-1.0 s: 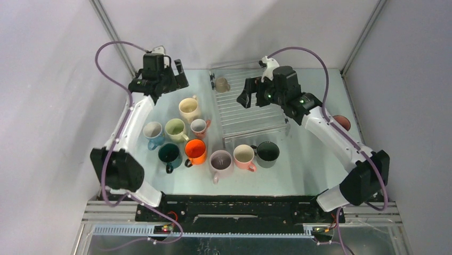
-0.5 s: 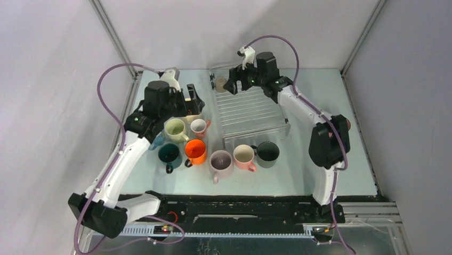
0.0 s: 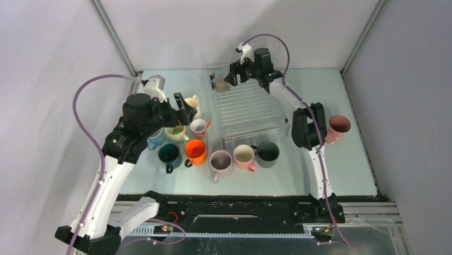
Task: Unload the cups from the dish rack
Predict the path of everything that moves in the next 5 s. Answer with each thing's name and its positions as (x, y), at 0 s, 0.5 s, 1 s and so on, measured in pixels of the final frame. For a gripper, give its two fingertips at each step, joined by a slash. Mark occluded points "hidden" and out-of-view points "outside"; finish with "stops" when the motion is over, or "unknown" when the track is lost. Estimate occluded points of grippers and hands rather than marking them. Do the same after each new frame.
small beige cup: (222, 85) (222, 85) (222, 85) (222, 85) (224, 84) (229, 81) (232, 76) (231, 79) (229, 79) (230, 78) (233, 79)
robot's left gripper: (175, 111)/(195, 110) (172, 106)/(193, 106) (174, 107)/(194, 107) (175, 108)/(195, 107) (175, 106)/(195, 105) (184, 106)/(201, 102) (202, 95)/(211, 87) (214, 88)/(217, 77) (227, 81)/(224, 72) (229, 74)/(227, 72) (231, 73)/(231, 73)
robot's right gripper: (225, 79)/(234, 72) (225, 86)/(232, 78) (223, 91)/(227, 85) (226, 87)/(226, 87) (228, 87)/(228, 87) (234, 81)/(234, 81) (238, 78)/(238, 78) (239, 85)/(239, 85) stops

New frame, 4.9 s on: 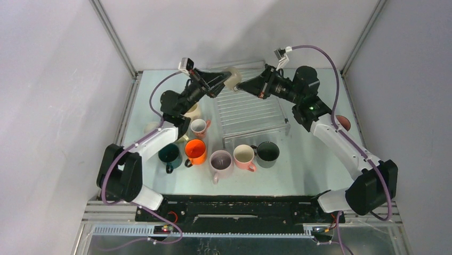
small beige cup: (232, 79) (236, 77) (236, 94) (252, 131) (266, 153) (267, 171) (266, 176) stops
robot's left gripper: (231, 73)/(231, 73) (236, 72)/(236, 72) (239, 90)/(239, 90) (260, 134)/(260, 134) (276, 162)/(276, 162) (276, 180)/(276, 180) (271, 184)/(271, 184) (269, 186)/(269, 186) (266, 182)/(272, 191) (271, 170)/(282, 188) (244, 134)/(259, 144)
robot's right gripper: (238, 85)/(238, 85) (246, 85)/(256, 85) (272, 84)/(290, 87) (290, 57)/(310, 61) (298, 52)/(318, 57) (293, 54)/(313, 59) (289, 56)/(309, 61) (285, 60)/(306, 65) (285, 61)/(306, 66) (286, 61)/(306, 66) (284, 66)/(305, 70)

